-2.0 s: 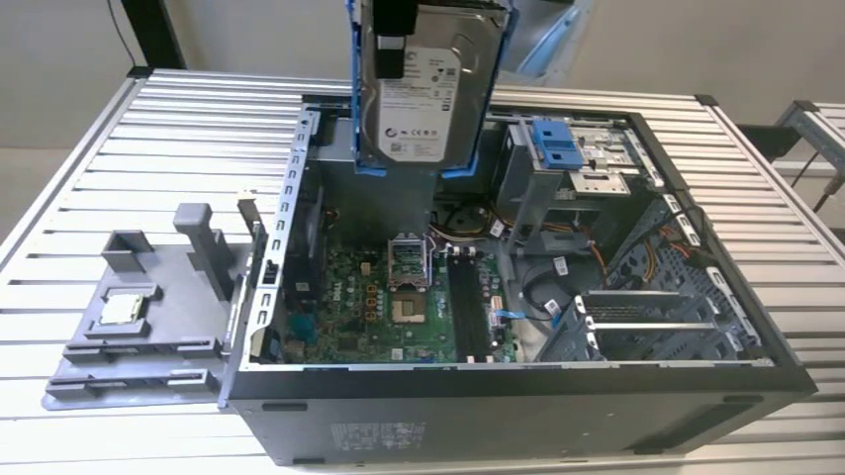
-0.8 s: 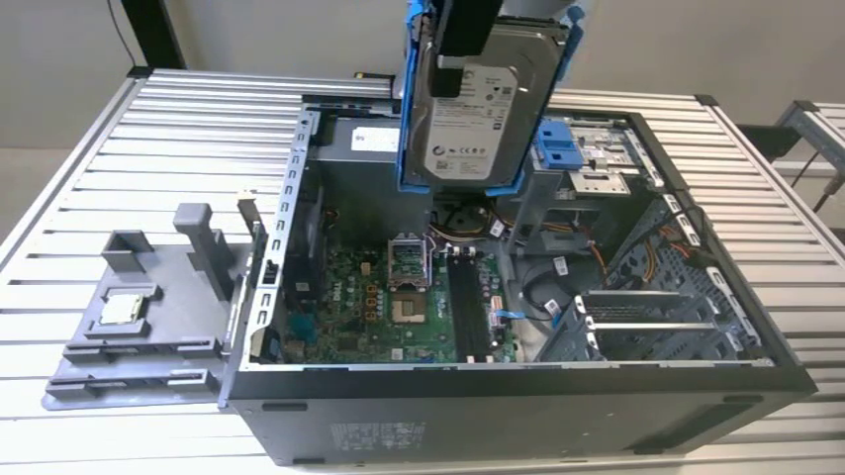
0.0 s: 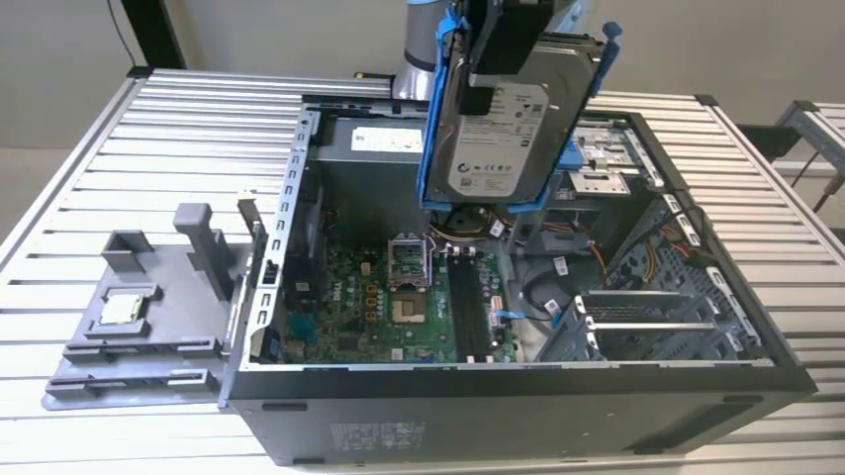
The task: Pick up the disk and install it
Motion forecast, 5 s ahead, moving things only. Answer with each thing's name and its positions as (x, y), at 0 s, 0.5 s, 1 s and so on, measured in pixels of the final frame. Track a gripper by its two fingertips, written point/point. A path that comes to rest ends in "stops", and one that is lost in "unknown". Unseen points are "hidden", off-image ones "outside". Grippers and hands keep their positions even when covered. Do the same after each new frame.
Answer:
hard disk in blue caddy: (507, 121) (525, 133) (543, 145) (563, 156) (589, 167) (615, 178) (645, 191) (678, 207) (698, 216) (712, 221) (716, 221)
gripper: (472, 104)/(472, 104) (489, 115)/(489, 115) (509, 126)/(509, 126) (531, 138)/(531, 138) (554, 150)/(554, 150) (582, 161)/(582, 161) (612, 173)/(612, 173) (642, 185)/(642, 185) (669, 197)/(669, 197) (687, 200)/(687, 200) (688, 200)/(688, 200)

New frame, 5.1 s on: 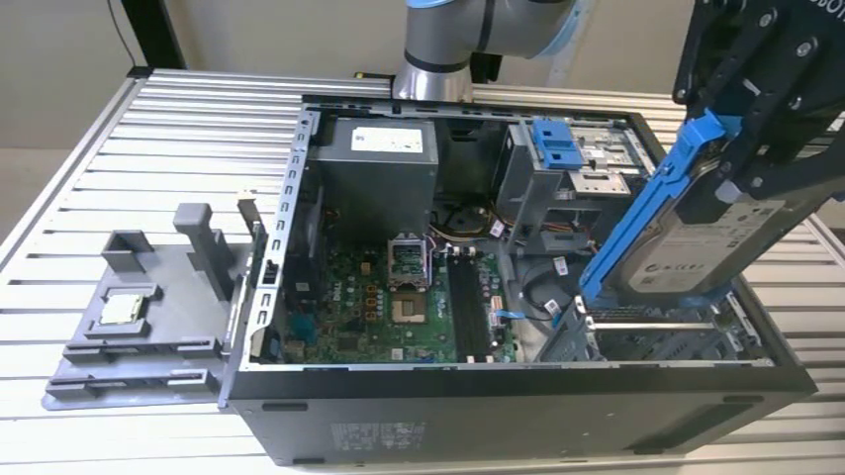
hard disk in blue caddy: (717, 220) (712, 219) (710, 222) (709, 227) (712, 231) (716, 235) (718, 239) (716, 242) (712, 246) (709, 249) (705, 253)
gripper: (688, 199)/(688, 199) (685, 196)/(685, 196) (683, 200)/(683, 200) (684, 206)/(684, 206) (688, 211)/(688, 211) (692, 215)/(692, 215) (693, 217)/(693, 217) (691, 221)/(691, 221) (689, 226)/(689, 226) (687, 229)/(687, 229) (683, 234)/(683, 234)

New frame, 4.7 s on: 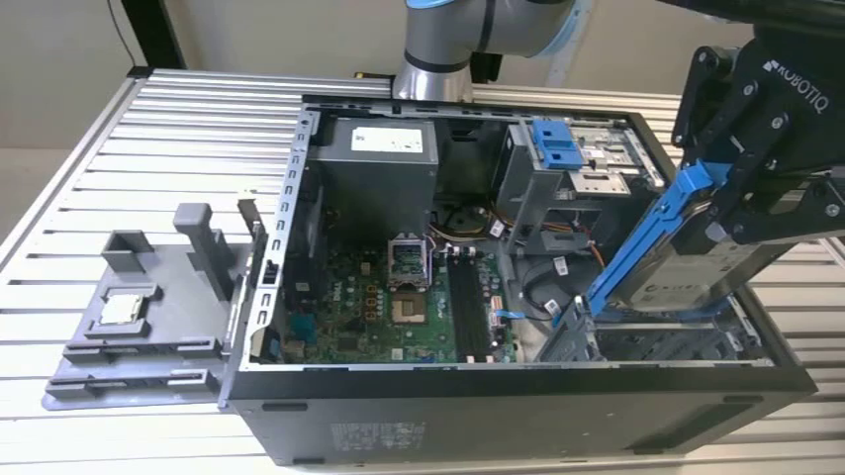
hard disk in blue caddy: (708, 251) (703, 255) (699, 259) (694, 263) (690, 267) (687, 271) (683, 275) (680, 280) (671, 288) (656, 303) (641, 318)
gripper: (686, 231)/(686, 231) (682, 236)/(682, 236) (678, 240)/(678, 240) (675, 244)/(675, 244) (671, 250)/(671, 250) (667, 256)/(667, 256) (660, 265)/(660, 265) (660, 266)/(660, 266) (660, 266)/(660, 266) (660, 266)/(660, 266) (656, 249)/(671, 279)

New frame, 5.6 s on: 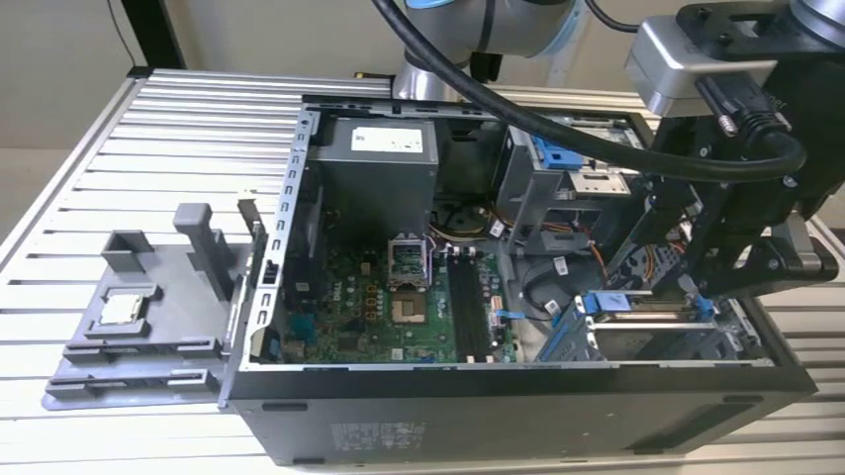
gripper: (647, 211)/(695, 308) (647, 211)/(695, 308) (647, 211)/(695, 309) (647, 211)/(695, 309) (647, 211)/(695, 309) (646, 211)/(695, 308) (647, 211)/(695, 309) (656, 219)/(709, 315) (670, 224)/(727, 319) (674, 225)/(732, 318) (684, 226)/(744, 318)

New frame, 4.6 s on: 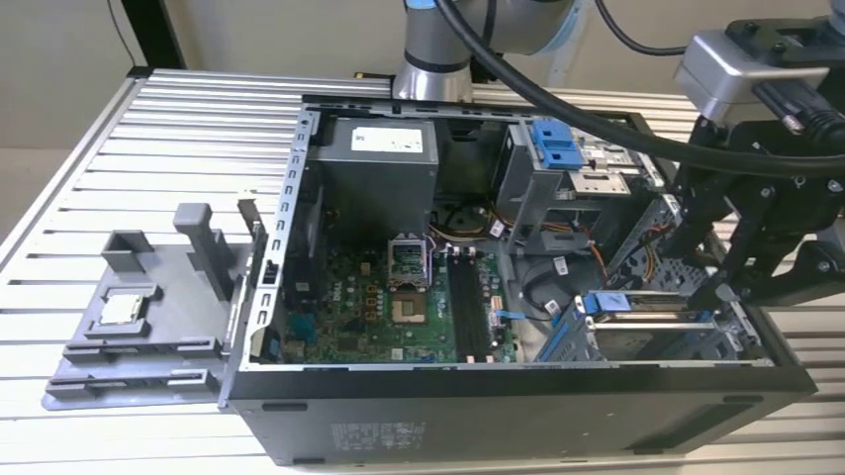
gripper: (676, 225)/(734, 318) (684, 226)/(744, 318) (679, 216)/(733, 309) (682, 211)/(733, 304) (677, 210)/(725, 299) (676, 208)/(723, 293) (684, 208)/(732, 293) (687, 209)/(735, 292) stops

